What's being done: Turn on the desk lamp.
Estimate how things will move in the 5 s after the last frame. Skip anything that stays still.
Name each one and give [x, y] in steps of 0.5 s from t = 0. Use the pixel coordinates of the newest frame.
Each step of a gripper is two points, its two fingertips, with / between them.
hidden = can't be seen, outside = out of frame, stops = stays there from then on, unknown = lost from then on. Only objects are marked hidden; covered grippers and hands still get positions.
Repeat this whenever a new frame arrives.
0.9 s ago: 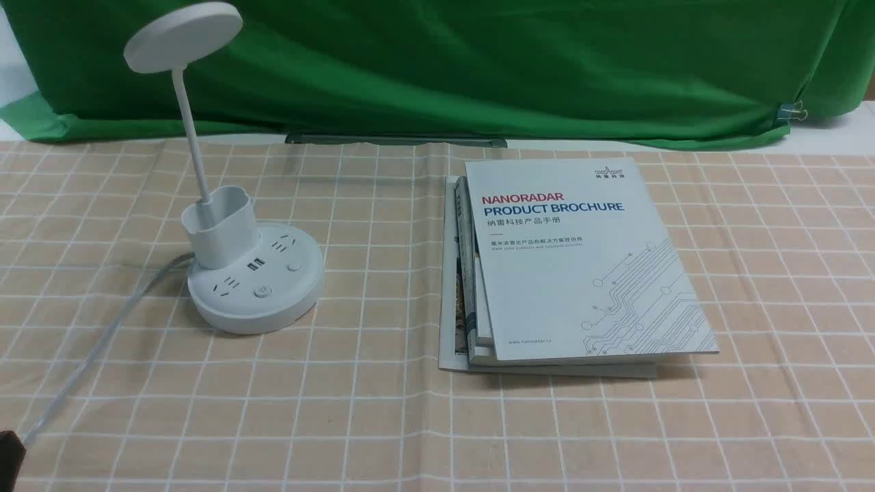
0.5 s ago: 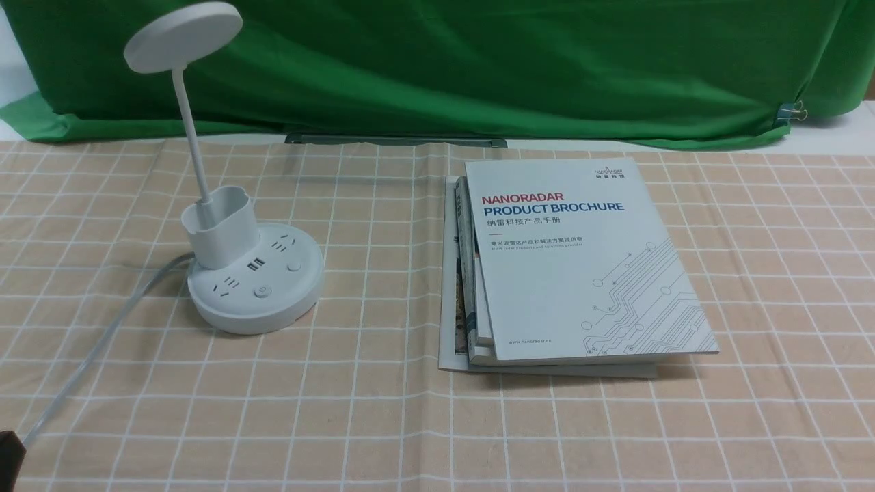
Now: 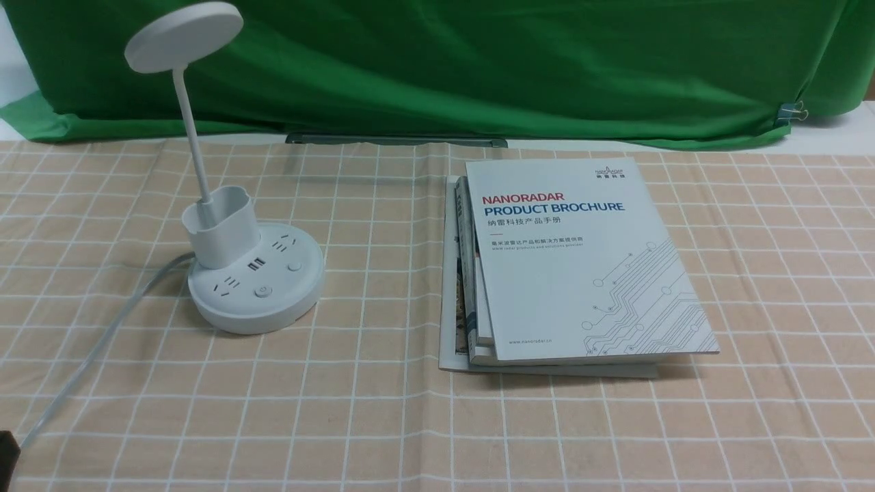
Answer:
robot's left gripper: [13, 440]/[13, 440] outside outside [85, 284]/[85, 284] [296, 271]/[296, 271] [325, 245]/[325, 245] [316, 257]/[316, 257] [321, 251]/[321, 251] [322, 248]/[322, 248] [321, 252]/[321, 252] [316, 243]/[316, 243]

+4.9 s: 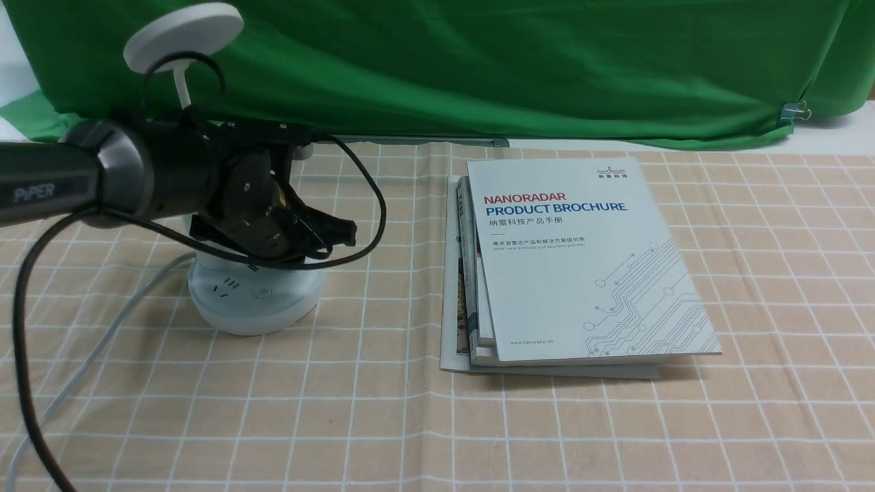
robot's left gripper: [320, 246]/[320, 246] [316, 252]/[317, 252] [320, 260]/[320, 261] [336, 253]/[336, 253] [321, 231]/[321, 231] [224, 293]/[224, 293] [10, 357]/[10, 357] outside stops

